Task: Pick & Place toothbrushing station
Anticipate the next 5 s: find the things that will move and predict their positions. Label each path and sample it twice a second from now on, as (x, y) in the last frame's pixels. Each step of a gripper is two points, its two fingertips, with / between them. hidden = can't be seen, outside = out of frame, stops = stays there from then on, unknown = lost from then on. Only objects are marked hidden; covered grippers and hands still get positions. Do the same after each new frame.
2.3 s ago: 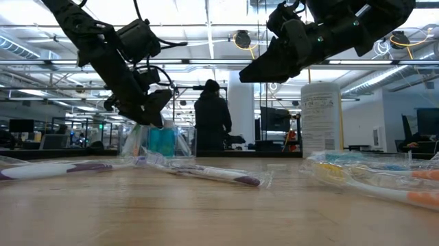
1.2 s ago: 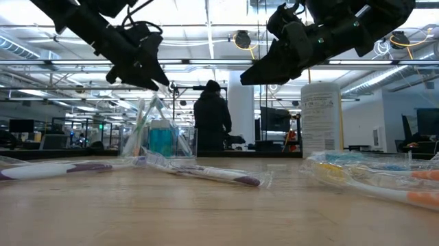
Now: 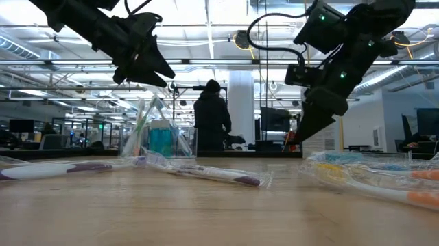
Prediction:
wrapped blue toothbrush: (364, 163) (364, 163) (365, 163) (327, 142) (290, 120) (254, 99) (236, 88) (231, 86) stops
robot's left gripper: (168, 84)/(175, 75) (168, 84)/(175, 75) (168, 84)/(175, 75) (168, 84)/(175, 75) (168, 84)/(175, 75) (174, 75)/(181, 65) (183, 72)/(185, 59) (215, 73)/(221, 61) (220, 67)/(224, 55) (219, 67)/(224, 55) (221, 64)/(223, 59)
robot's right gripper: (295, 142)/(296, 140) (316, 152)/(318, 149) (318, 155)/(323, 154) (324, 158)/(325, 158) (275, 125)/(275, 125) (234, 58)/(234, 58) (223, 52)/(223, 52) (223, 53)/(223, 53) (223, 55)/(223, 55) (223, 52)/(223, 52) (223, 51)/(223, 51)

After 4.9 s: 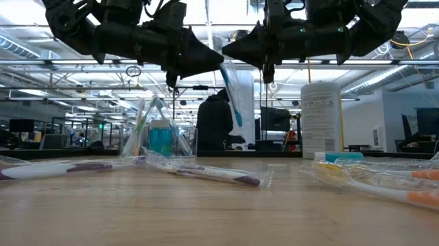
wrapped blue toothbrush: (229, 83) (228, 85) (226, 92) (217, 103) (207, 100) (194, 93) (186, 82) (178, 107) (179, 117) stops
robot's left gripper: (221, 64)/(223, 58) (221, 62)/(222, 61) (220, 69)/(220, 68) (214, 81)/(214, 80) (203, 81)/(203, 81) (192, 80)/(193, 80) (184, 58)/(185, 58) (176, 86)/(178, 85) (180, 98)/(181, 97) (179, 104)/(181, 104) (177, 105)/(182, 104)
robot's right gripper: (223, 51)/(223, 51) (223, 52)/(223, 52) (224, 60)/(225, 63) (229, 79)/(232, 84) (230, 83)/(233, 88) (231, 86)/(234, 90) stops

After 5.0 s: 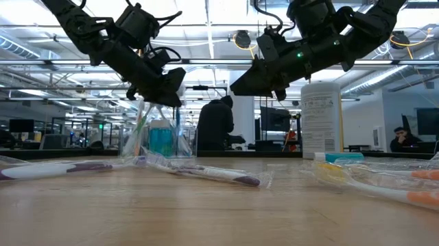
robot's left gripper: (177, 105)/(182, 104) (177, 102)/(187, 100) (188, 77)/(197, 72) (193, 72)/(200, 67) (197, 56)/(205, 51) (173, 86)/(179, 79) (163, 103)/(169, 97) (146, 142)/(152, 138) (134, 170)/(139, 170) (136, 141)/(142, 136) (120, 164)/(129, 163)

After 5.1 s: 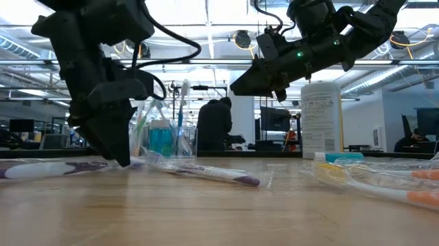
wrapped purple toothbrush: (70, 167) (72, 167) (74, 166) (74, 163) (81, 154) (111, 111) (127, 78) (130, 74) (135, 82) (136, 99) (136, 108)
robot's left gripper: (119, 166)/(128, 166) (121, 165)/(129, 166) (126, 164)/(129, 164) (130, 162)/(131, 162) (136, 147)/(137, 147) (151, 91)/(151, 91) (146, 51)/(146, 51) (140, 52)/(140, 52) (142, 64)/(142, 64) (144, 74)/(144, 74) (142, 81)/(142, 81)

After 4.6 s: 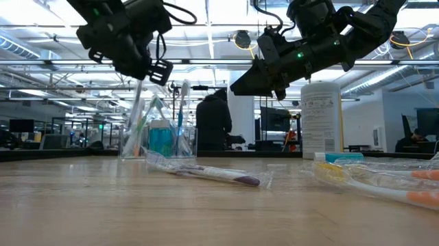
wrapped purple toothbrush: (136, 103) (136, 109) (136, 114) (137, 120) (138, 124) stops
robot's left gripper: (144, 75)/(144, 75) (141, 82)/(141, 82) (139, 92)/(139, 92) (139, 101)/(139, 101) (137, 112)/(140, 112) (138, 115)/(141, 116) (139, 113)/(148, 115) (149, 102)/(157, 105) (148, 87)/(156, 91) (138, 68)/(145, 73) (134, 65)/(141, 68)
robot's right gripper: (232, 89)/(235, 92) (232, 89)/(235, 92) (232, 89)/(235, 92) (232, 89)/(235, 92) (232, 89)/(235, 92) (232, 89)/(235, 92) (234, 93)/(236, 96) (247, 119)/(250, 120) (260, 131)/(263, 130) (274, 144)/(276, 141) (299, 153)/(300, 149)

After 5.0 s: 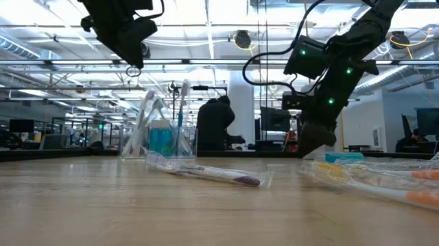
small teal mouthwash bottle: (340, 159) (340, 159) (340, 159) (341, 159) (347, 159) (348, 159) (339, 157) (329, 155) (301, 128) (269, 79) (270, 69)
robot's left gripper: (134, 65)/(141, 68) (135, 65)/(142, 68) (135, 66)/(142, 69) (135, 66)/(142, 69) (135, 66)/(142, 69) (135, 66)/(142, 69) (135, 66)/(142, 69) (135, 66)/(142, 69) (135, 66)/(142, 69) (151, 61)/(159, 62) (205, 51)/(208, 48)
robot's right gripper: (298, 154)/(299, 149) (309, 142)/(309, 137) (314, 149)/(314, 145) (317, 153)/(319, 149) (338, 171)/(338, 167) (336, 171)/(336, 169) (331, 170)/(332, 168) (309, 160)/(310, 160) (273, 124)/(273, 127) (250, 50)/(248, 56) (251, 47)/(249, 53)

